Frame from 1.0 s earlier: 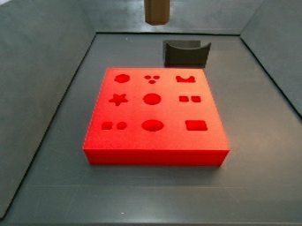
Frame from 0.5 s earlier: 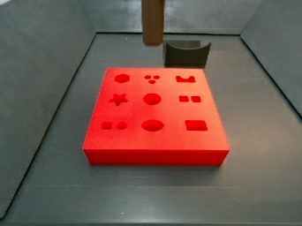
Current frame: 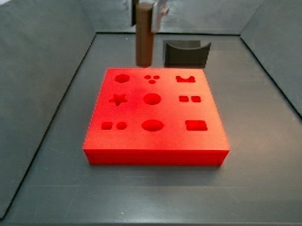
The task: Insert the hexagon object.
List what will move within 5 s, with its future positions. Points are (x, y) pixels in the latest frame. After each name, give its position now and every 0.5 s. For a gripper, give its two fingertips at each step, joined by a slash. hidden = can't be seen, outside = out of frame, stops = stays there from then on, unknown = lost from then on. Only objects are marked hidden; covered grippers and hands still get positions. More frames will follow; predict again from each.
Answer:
brown hexagonal peg: (144, 35) (125, 44) (118, 44) (122, 40) (120, 48) (117, 53) (117, 54) (118, 55) (117, 56) (118, 57) (121, 57)
gripper: (153, 31)/(134, 26) (133, 40)/(117, 34) (125, 40)/(112, 36) (127, 35)/(113, 31) (125, 42)/(112, 38) (120, 48)/(108, 44) (123, 48)/(111, 44) (122, 50)/(110, 46) (121, 52)/(109, 47) (124, 53)/(112, 48) (126, 53)/(113, 48)

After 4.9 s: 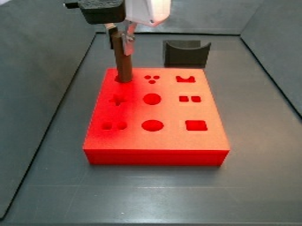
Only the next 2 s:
brown hexagonal peg: (122, 57) (120, 57) (119, 57) (118, 59) (121, 65)
gripper: (128, 53)/(115, 48) (119, 53)/(106, 48) (124, 53)/(110, 49) (124, 55)/(109, 51) (126, 61)/(111, 57)

